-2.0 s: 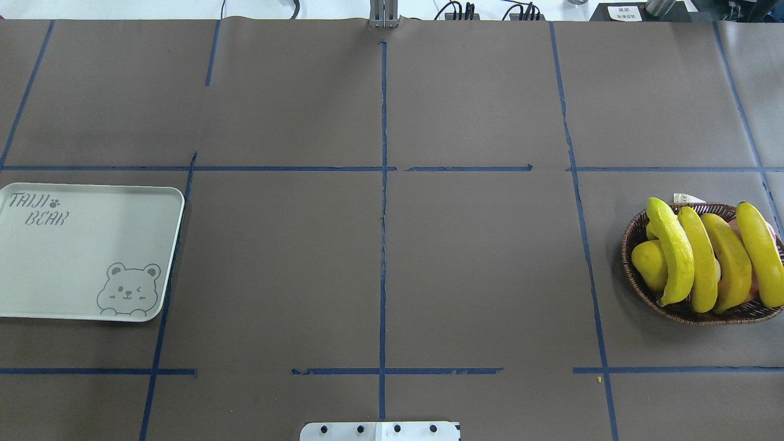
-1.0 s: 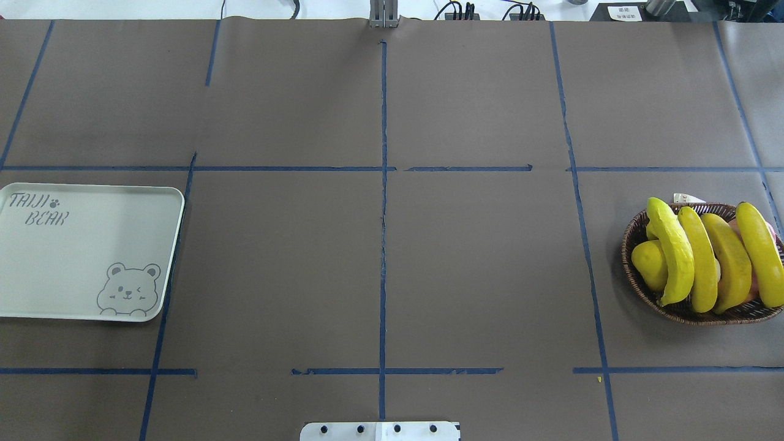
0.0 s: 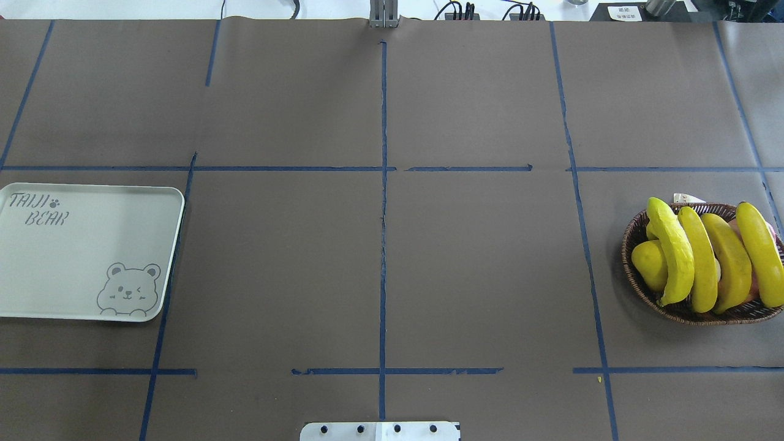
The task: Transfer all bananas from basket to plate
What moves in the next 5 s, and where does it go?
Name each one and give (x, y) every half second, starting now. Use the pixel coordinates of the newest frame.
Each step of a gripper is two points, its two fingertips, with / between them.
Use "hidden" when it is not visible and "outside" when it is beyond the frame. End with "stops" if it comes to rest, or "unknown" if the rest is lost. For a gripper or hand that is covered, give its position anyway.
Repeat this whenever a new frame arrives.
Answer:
robot's right gripper: outside outside outside outside outside (749, 245)/outside (750, 256)/outside (754, 262)/outside (751, 265)/outside (755, 266)/(780, 266) (760, 263)/(782, 263)

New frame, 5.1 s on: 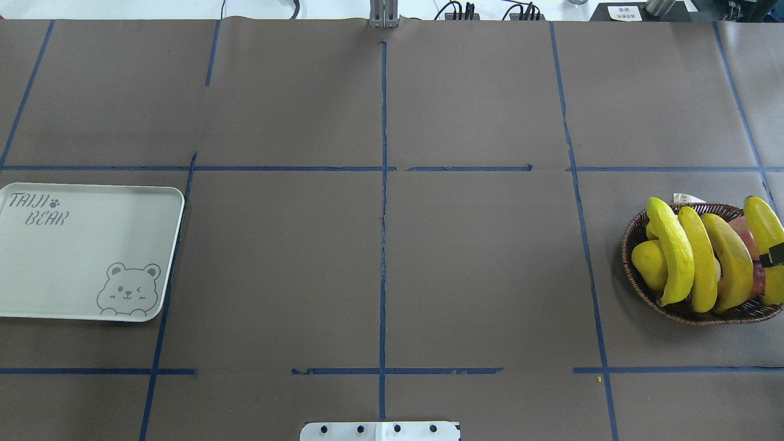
thick yellow banana: (769, 249) (765, 223) (761, 198) (665, 169) (569, 157) (485, 174) (424, 202) (388, 221) (368, 234) (364, 237) (361, 233)
robot's left gripper: outside outside outside outside outside (87, 145)/(126, 125) (218, 153)/(253, 122) (297, 172)/(331, 133) (341, 198)/(378, 159) (354, 215)/(391, 178) (368, 212)/(386, 194)
robot's right gripper: (764, 262)/outside outside (775, 214)/outside (659, 171)/(681, 173) (546, 157)/(568, 162) (475, 176)/(497, 182) (408, 211)/(429, 218) (377, 234)/(399, 240) (355, 245)/(378, 250) stops

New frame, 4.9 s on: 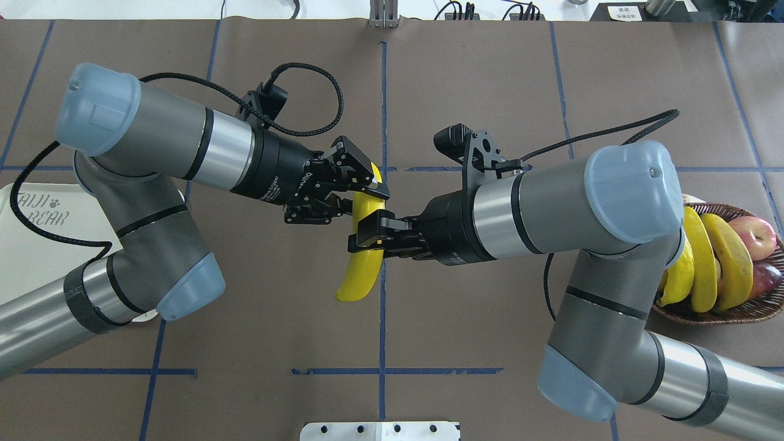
thick yellow banana: (364, 234) (339, 227) (314, 220) (229, 223) (123, 229) (17, 236) (21, 245) stops
robot's left gripper: (365, 213)/(388, 192) (367, 212)/(382, 197) (333, 202)/(347, 188) (205, 183)/(218, 172) (52, 206)/(68, 199) (7, 218)/(25, 212) outside/(22, 214) outside/(34, 204) (23, 208)/(65, 192) (53, 194)/(92, 172) (60, 192)/(99, 170)
robot's right gripper: (351, 245)/(374, 250) (343, 238)/(390, 251) (345, 231)/(394, 247) (380, 202)/(426, 220) (407, 190)/(450, 209) (411, 189)/(454, 208) (418, 188)/(461, 207) (492, 185)/(532, 205) (601, 216)/(645, 226) (646, 245)/(694, 247) (646, 259)/(693, 260)

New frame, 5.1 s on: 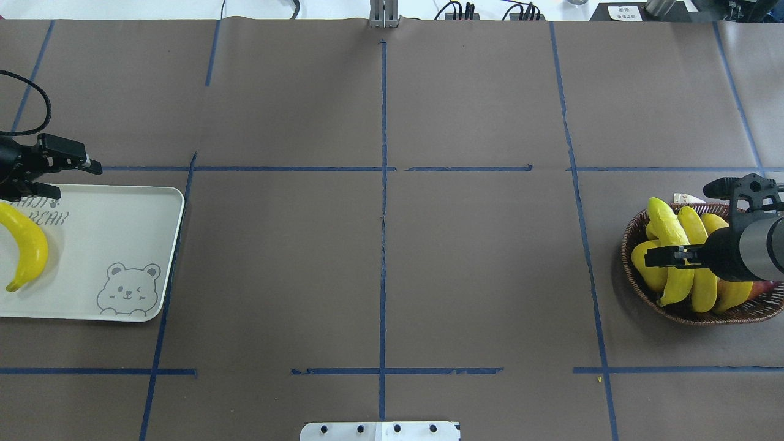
curved bright yellow banana: (674, 250) (669, 250) (666, 252) (667, 253) (665, 252) (669, 245) (661, 229) (591, 207) (493, 206) (412, 227) (392, 239)
dark yellow banana: (731, 262) (731, 262) (731, 262) (731, 262) (720, 275) (717, 278) (717, 278) hidden hidden (717, 278) (717, 278)
brown wicker basket: (707, 263) (707, 263) (707, 263) (707, 263) (694, 271) stops
robot's left gripper: (60, 193)/(99, 170) (60, 193)/(99, 171) (60, 193)/(99, 171) (60, 193)/(99, 171) (60, 194)/(99, 171) (60, 194)/(99, 172) (61, 194)/(99, 171) (73, 187)/(112, 165) (161, 171)/(195, 142) (252, 186)/(286, 154) (325, 207)/(361, 174)
robot's right gripper: (647, 260)/(693, 261) (649, 263)/(690, 264) (650, 265)/(688, 265) (653, 266)/(691, 267) (655, 266)/(685, 267) (664, 262)/(686, 262) (664, 244)/(684, 247) (592, 215)/(611, 220) (483, 215)/(505, 223) (406, 243)/(431, 249) (381, 259)/(406, 264)

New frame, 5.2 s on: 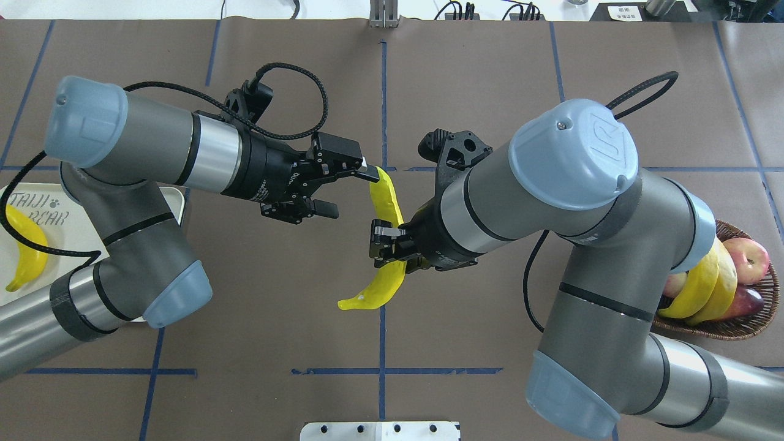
curved bright yellow banana: (383, 244) (383, 245) (384, 254) (378, 252) (336, 232) (207, 221) (115, 244) (89, 248) (80, 245) (70, 243) (70, 243)
robot's left gripper: (340, 211)/(377, 178) (367, 228)/(404, 197) (383, 227)/(406, 209) (384, 224)/(402, 210) (348, 201)/(365, 187) (214, 187)/(229, 173) (110, 222)/(127, 212) (80, 225)/(98, 217) (57, 221)/(75, 214) (38, 216)/(71, 205) (42, 199)/(80, 181)
robot's right gripper: (379, 262)/(404, 266) (377, 263)/(403, 267) (377, 264)/(403, 268) (364, 259)/(421, 269) (381, 247)/(440, 259) (430, 212)/(486, 228) (459, 202)/(513, 219) (461, 202)/(515, 219) (460, 203)/(514, 220) (464, 202)/(518, 219) (511, 218)/(565, 231)

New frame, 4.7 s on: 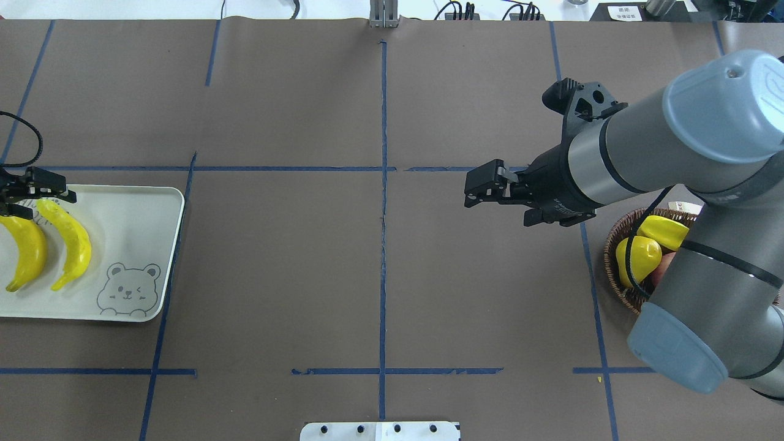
slim yellow banana: hidden (696, 272) (696, 272) (696, 272) (696, 272) (696, 272) (697, 269) (686, 254) (628, 211) (558, 202) (479, 222)
robot's left gripper: (32, 213)/(73, 198) (53, 189)/(90, 168) (96, 167)/(130, 138) (123, 161)/(157, 131) (127, 160)/(161, 129) (127, 159)/(161, 128) (127, 160)/(162, 129) (127, 160)/(161, 129) (129, 162)/(163, 131) (154, 170)/(188, 138) (212, 174)/(247, 140)
robot's right gripper: (470, 202)/(523, 219) (544, 233)/(598, 243) (636, 256)/(689, 268) (669, 250)/(722, 269) (674, 255)/(727, 273) (669, 266)/(721, 283) (679, 272)/(708, 282) (694, 260)/(716, 268) (664, 206)/(684, 212) (504, 201)/(523, 205) (388, 246)/(409, 248)

